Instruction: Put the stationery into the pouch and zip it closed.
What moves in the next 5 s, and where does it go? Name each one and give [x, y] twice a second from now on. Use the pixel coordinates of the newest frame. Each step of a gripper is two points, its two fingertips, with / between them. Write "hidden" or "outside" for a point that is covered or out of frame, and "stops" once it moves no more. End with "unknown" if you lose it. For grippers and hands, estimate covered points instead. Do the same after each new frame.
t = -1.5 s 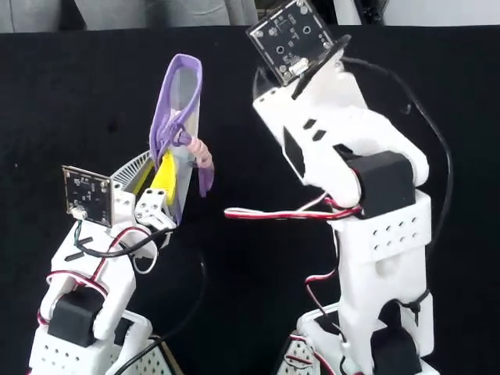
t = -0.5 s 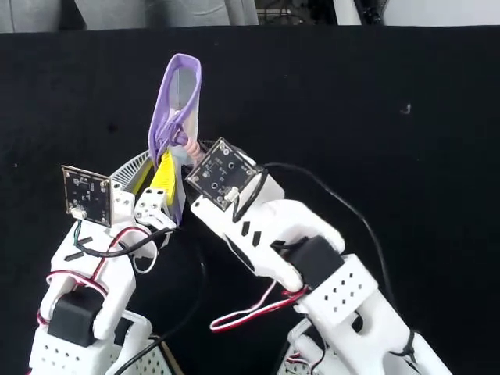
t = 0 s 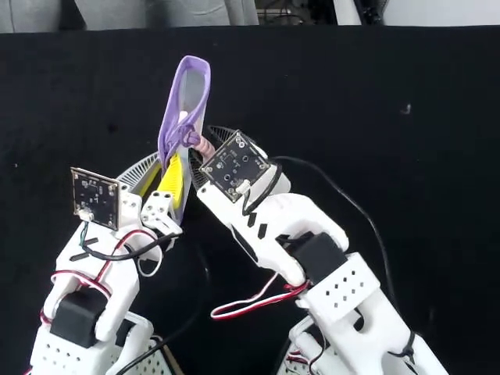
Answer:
purple mesh zipper pouch: [183, 136] [186, 136] [190, 136] [191, 135] [189, 134] [187, 133] [190, 130] [195, 126] [216, 122] [266, 114] [240, 114]
left gripper: [170, 150]/[177, 152] [173, 150]/[179, 153] [176, 151]/[182, 154] [177, 150]/[183, 153] [174, 146]/[180, 149] [173, 144]/[179, 147] [175, 146]/[180, 149] [177, 148]/[182, 151] [172, 150]/[177, 153] [159, 157]/[165, 159] [137, 152]/[143, 153]
right gripper: [208, 126]/[190, 148] [214, 118]/[199, 139] [221, 110]/[209, 129] [220, 96]/[212, 112] [220, 64]/[215, 73] [219, 46]/[214, 53] [233, 22]/[228, 28] [247, 6]/[242, 11] [249, 2]/[245, 7] outside [259, 0]/[255, 5]

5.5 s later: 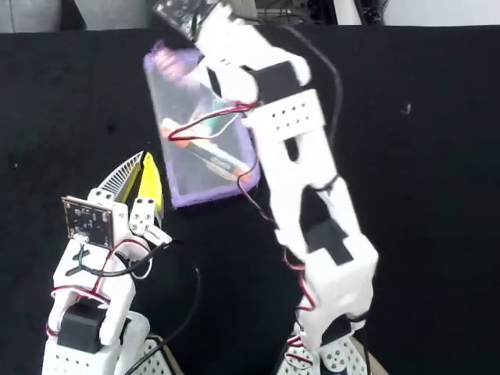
left gripper: [143, 152]/[148, 152] [147, 159]/[152, 160] [148, 161]/[153, 162] [146, 179]/[152, 180] [129, 195]/[135, 195] [117, 210]/[123, 210] [126, 223]/[132, 223] [131, 228]/[136, 229] stops
right gripper: [175, 55]/[170, 61] [182, 56]/[173, 64] [209, 48]/[198, 61] [327, 66]/[318, 73] [334, 110]/[326, 119] [338, 152]/[330, 162] [331, 191]/[321, 198] [326, 203]/[317, 207] [323, 217]/[316, 220] [328, 226]/[321, 229] [329, 236]/[323, 238]

